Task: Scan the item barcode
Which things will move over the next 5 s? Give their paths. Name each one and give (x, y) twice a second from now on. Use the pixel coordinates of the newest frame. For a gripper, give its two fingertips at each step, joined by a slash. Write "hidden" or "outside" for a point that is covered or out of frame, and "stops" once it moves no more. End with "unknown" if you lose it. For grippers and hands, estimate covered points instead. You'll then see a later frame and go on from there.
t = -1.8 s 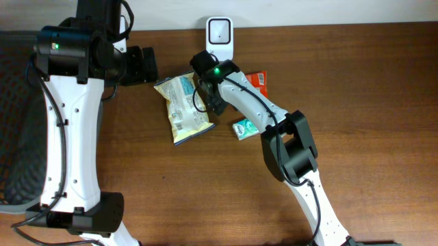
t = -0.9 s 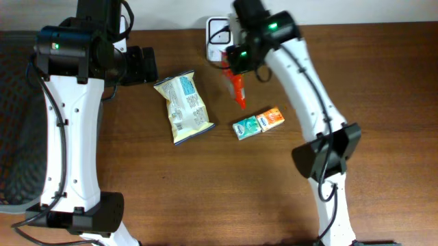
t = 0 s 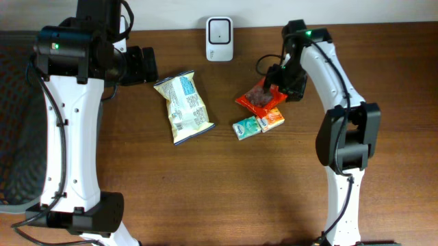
red snack packet: (261, 97) (249, 72) (237, 47) (273, 39) (420, 92) (435, 114) (435, 114) (435, 114) (435, 114) hidden hidden
pale yellow snack bag: (184, 107) (184, 107) (184, 107) (184, 107) (184, 107) (184, 107) (219, 97) (306, 71) (330, 79) (322, 92) (331, 95)
robot's right gripper: (267, 92)/(286, 99) (264, 92)/(265, 92) (237, 20)/(237, 20) (276, 24)/(276, 24) outside (242, 76)/(264, 74) (185, 105)/(196, 100) (293, 57)/(294, 57) (301, 77)/(315, 73) (340, 90)/(368, 102) (345, 96)/(345, 96)

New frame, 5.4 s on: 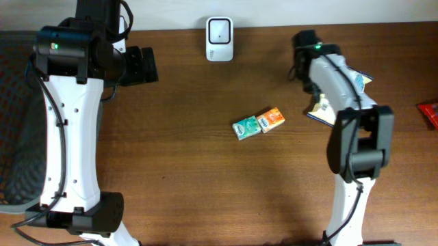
pale yellow snack bag: (340, 98) (345, 99) (361, 88) (321, 92) (310, 95) (310, 105) (315, 117) (314, 100) (301, 77) (257, 47) (268, 28)
robot's right gripper: (338, 86)/(338, 86) (347, 98)/(373, 112) (356, 97)/(356, 97) (324, 91)/(328, 90) (321, 90)/(321, 90) (313, 73)/(315, 73) (316, 113)/(335, 117) (300, 72)/(327, 76) (312, 86)/(313, 86) (248, 31)/(248, 31) (230, 22)/(230, 22)

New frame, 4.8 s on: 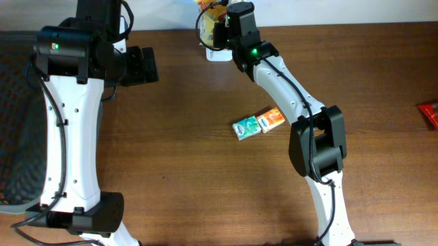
pale yellow snack bag: (214, 20) (350, 40) (412, 102) stops
orange tissue pack: (270, 119) (270, 119) (270, 119) (270, 119) (270, 119) (270, 119) (259, 116) (245, 113) (224, 98) (220, 63) (216, 29)
robot's right gripper: (223, 24)/(223, 24) (356, 41)/(356, 41) (395, 76)/(412, 100) (274, 88)/(296, 101) (294, 117)/(331, 122) (274, 119)/(294, 138) (272, 120)/(279, 129) (247, 103)/(247, 103) (229, 99)/(229, 99) (244, 20)/(244, 20) (224, 30)/(224, 30)

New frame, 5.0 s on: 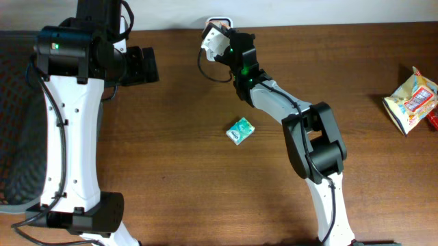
orange tissue pack: (216, 29) (231, 9) hidden hidden hidden hidden (425, 133) stops
teal tissue pack: (240, 131) (240, 131) (240, 131) (240, 131) (240, 131) (240, 131) (240, 131) (239, 130) (234, 120) (221, 97) hidden
robot's right gripper: (224, 30)/(224, 30) (239, 10)/(240, 10) (230, 30)/(231, 30) (409, 60)/(409, 60) (351, 54)/(376, 70) (243, 125)/(271, 135) (235, 133)/(249, 142) (242, 130)/(257, 141) (241, 126)/(242, 126) (240, 95)/(240, 95) (255, 13)/(255, 13)

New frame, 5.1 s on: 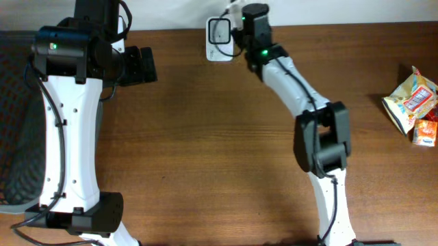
robot's left gripper: (109, 80)/(151, 72) (109, 80)/(151, 72) (109, 80)/(151, 72) (109, 80)/(151, 71) (109, 80)/(151, 72) (109, 80)/(151, 72) (109, 80)/(151, 72) (109, 80)/(151, 72) (109, 80)/(151, 72) (100, 98)/(144, 89) (117, 150)/(155, 150)
robot's right gripper: (246, 18)/(246, 18) (253, 23)/(253, 23) (436, 91)/outside (371, 92)/(422, 104) (339, 162)/(387, 163) (320, 172)/(361, 167) (298, 150)/(335, 139) (296, 154)/(330, 145) stops

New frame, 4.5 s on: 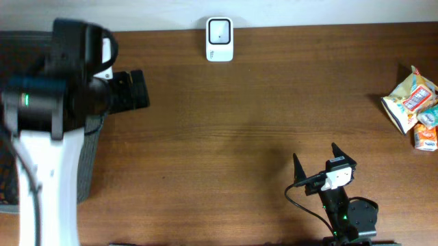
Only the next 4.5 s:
robot's left gripper: (100, 98)/(144, 89) (117, 150)/(155, 150) (116, 148)/(154, 152) (101, 159)/(137, 152) (109, 156)/(146, 154) stops
robot's right gripper: (296, 154)/(331, 145) (296, 154)/(331, 145) (296, 154)/(331, 145) (296, 154)/(331, 145) (296, 154)/(331, 145) (296, 154)/(331, 145) (296, 154)/(331, 145) (306, 150)/(341, 147) stops

